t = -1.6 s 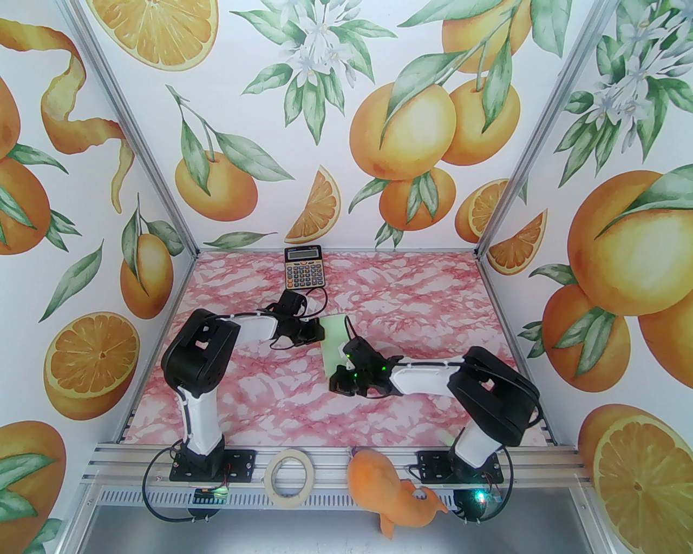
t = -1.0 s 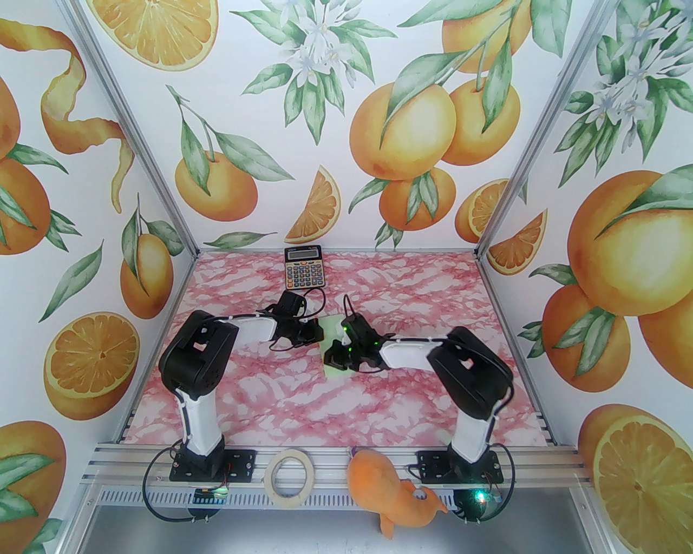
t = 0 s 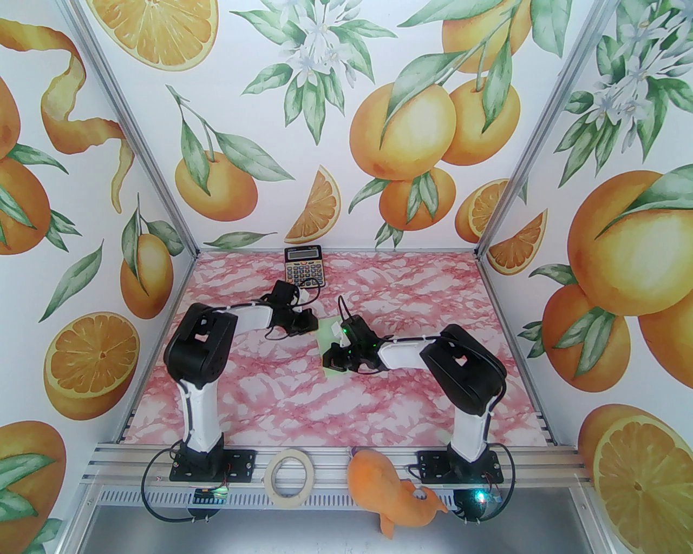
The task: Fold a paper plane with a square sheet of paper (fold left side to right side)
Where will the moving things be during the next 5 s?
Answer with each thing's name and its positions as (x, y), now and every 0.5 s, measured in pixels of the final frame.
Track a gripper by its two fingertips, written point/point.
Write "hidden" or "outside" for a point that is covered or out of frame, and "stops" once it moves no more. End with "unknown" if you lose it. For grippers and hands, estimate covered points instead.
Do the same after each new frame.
left gripper: (317, 330)/(317, 327) (314, 320)/(314, 317) (314, 316)/(314, 313) (324, 338)/(324, 334) (329, 356)/(329, 353) (330, 356)/(330, 353) (328, 346)/(328, 342) (325, 335)/(325, 332) stops
right gripper: (324, 364)/(324, 367) (324, 364)/(324, 367) (326, 360)/(326, 363) (341, 349)/(342, 354) (356, 358)/(356, 362) (356, 361)/(356, 364) (355, 361)/(356, 364) (354, 360)/(355, 364) (351, 358)/(352, 362) (346, 355)/(347, 359) (341, 352)/(342, 356)

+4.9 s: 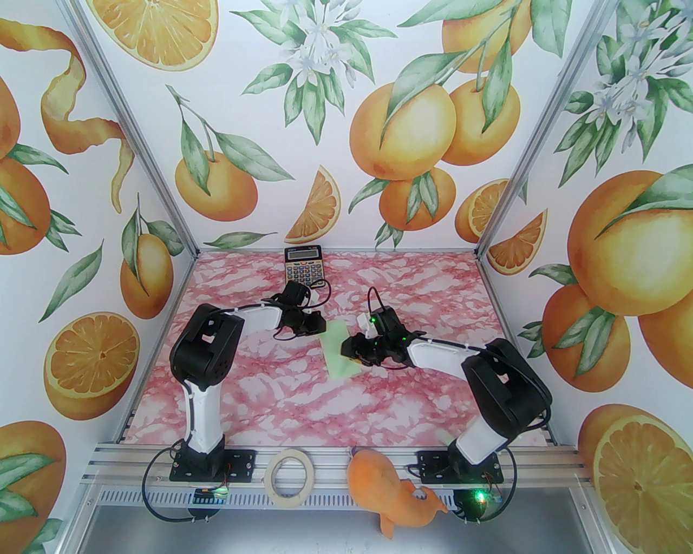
left gripper: (325, 332)/(325, 329) (322, 340)/(322, 337) (319, 348)/(319, 344) (321, 355)/(321, 351) (327, 361)/(327, 356) (331, 364)/(331, 358) (332, 364)/(332, 359) (332, 363)/(332, 359) (331, 362)/(331, 358) stops

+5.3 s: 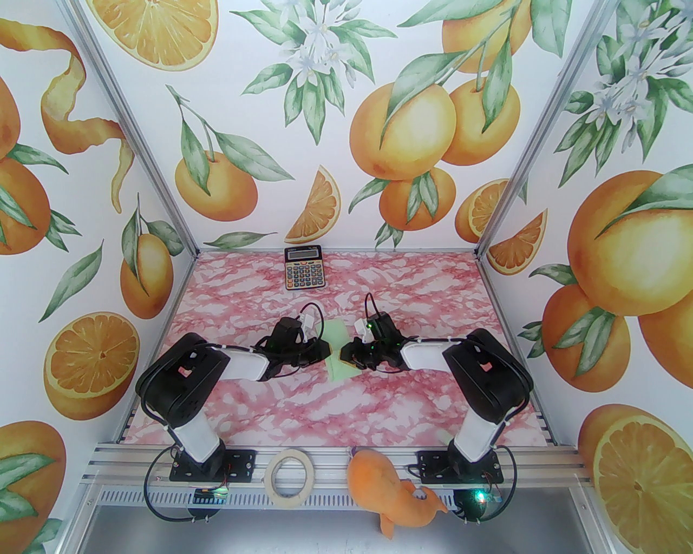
right gripper: (340, 356)/(341, 359) (340, 356)/(341, 359) (340, 356)/(341, 359) (340, 356)/(341, 359) (339, 357)/(340, 361) (340, 360)/(341, 364) (339, 364)/(340, 367) (331, 367)/(332, 370) stops

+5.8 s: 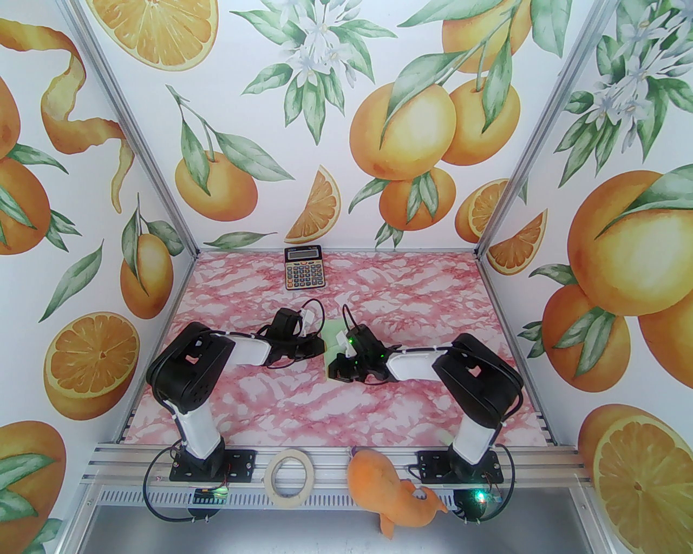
right gripper: (329, 374)/(329, 378) (329, 374)/(329, 378) (330, 371)/(330, 374) (331, 366)/(332, 369) (331, 368)/(332, 371) (331, 368)/(332, 371) (331, 368)/(332, 371) (331, 368)/(332, 371) (332, 364)/(333, 368) (334, 358)/(334, 362) (335, 352)/(335, 356)

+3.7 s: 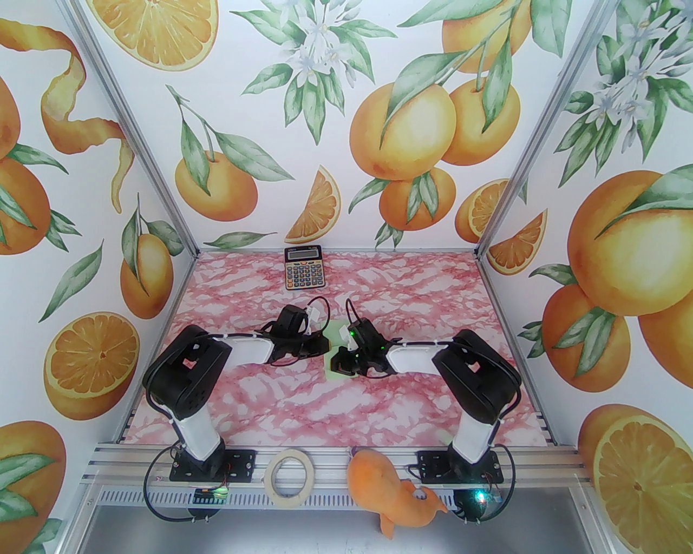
right gripper: (331, 368)/(332, 371) (333, 362)/(334, 365) (334, 356)/(335, 360) (336, 350)/(336, 354) (340, 348)/(340, 352) (344, 346)/(344, 349) (342, 346)/(342, 350) (337, 356)/(338, 359) stops

